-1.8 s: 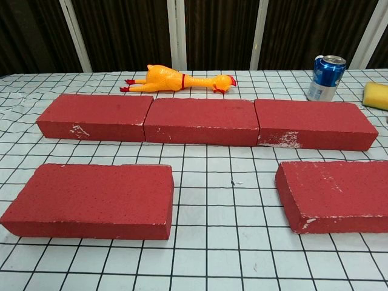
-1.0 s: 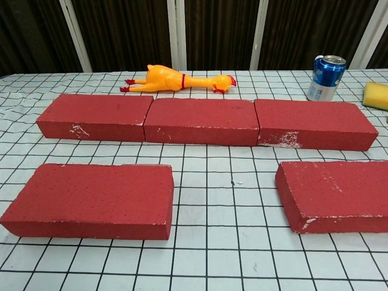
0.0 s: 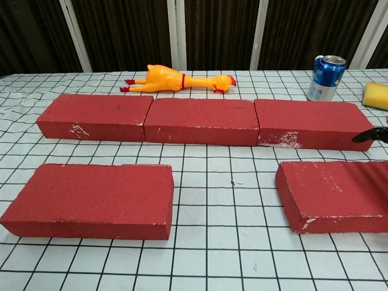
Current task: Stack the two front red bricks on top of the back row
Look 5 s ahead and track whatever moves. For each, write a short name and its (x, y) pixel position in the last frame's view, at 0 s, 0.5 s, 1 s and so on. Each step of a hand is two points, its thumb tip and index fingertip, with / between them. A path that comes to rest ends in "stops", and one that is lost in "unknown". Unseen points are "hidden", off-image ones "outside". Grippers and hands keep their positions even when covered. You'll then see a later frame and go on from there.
chipped red brick: (359, 196) (359, 196) (359, 196) (359, 196) (358, 189) (354, 163) (333, 123) (293, 98) (269, 93) (262, 97) (259, 101)
right robot hand: (387, 212)/(353, 140) (383, 218)/(337, 144) (379, 221)/(331, 152) (378, 224)/(329, 155) (376, 215)/(331, 153) (373, 186)/(330, 130) (344, 139)/(309, 95) (296, 109)/(271, 74) (270, 104)/(251, 71) (263, 108)/(246, 75) (259, 113)/(244, 79)

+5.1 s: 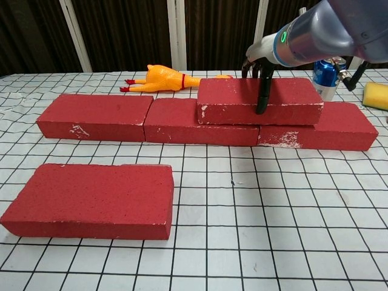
right robot hand: (259, 113)/(244, 79) (259, 115)/(244, 80) (260, 116)/(244, 82) (259, 116)/(242, 78) (260, 113)/(241, 73) (316, 83)/(291, 30) outside outside outside outside outside
left robot hand: outside outside outside outside outside outside outside outside outside (1, 200)/(52, 123) (32, 215)/(82, 140)

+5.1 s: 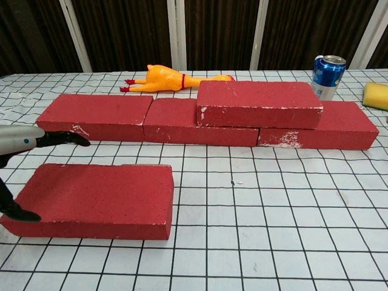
red brick: (95, 201) (95, 201) (95, 200) (96, 199) (96, 199) (101, 159) (111, 108) (127, 79) (125, 79) (124, 87) (128, 90)
left robot hand: (39, 218)/(89, 144) (55, 224)/(102, 153) (60, 226)/(106, 157) (63, 229)/(109, 161) (65, 226)/(108, 164) (71, 184)/(109, 124) (85, 124)/(120, 77) (105, 94)/(122, 53) (105, 90)/(123, 52) (103, 98)/(126, 61) (107, 101)/(132, 66)

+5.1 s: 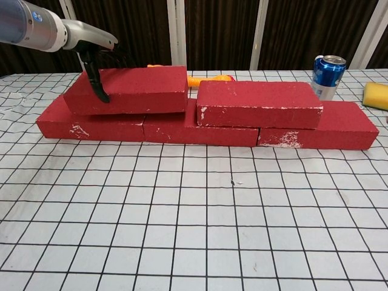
red brick: (129, 91) (132, 95) (134, 95) (137, 97) (139, 99) (141, 101) stops
left robot hand: (108, 101)/(133, 67) (111, 105)/(138, 71) (114, 106)/(141, 73) (116, 108)/(144, 75) (119, 109)/(146, 77) (121, 110)/(147, 78) (120, 110)/(147, 78) (120, 110)/(148, 77) (122, 111)/(149, 78) stops

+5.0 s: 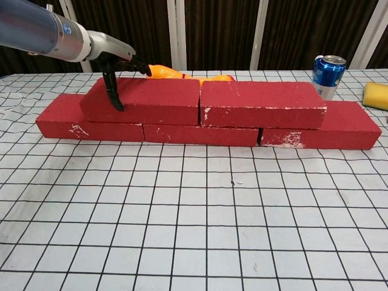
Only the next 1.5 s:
left robot hand: (122, 110)/(150, 75) (119, 97)/(145, 50) (20, 99)/(57, 31) outside

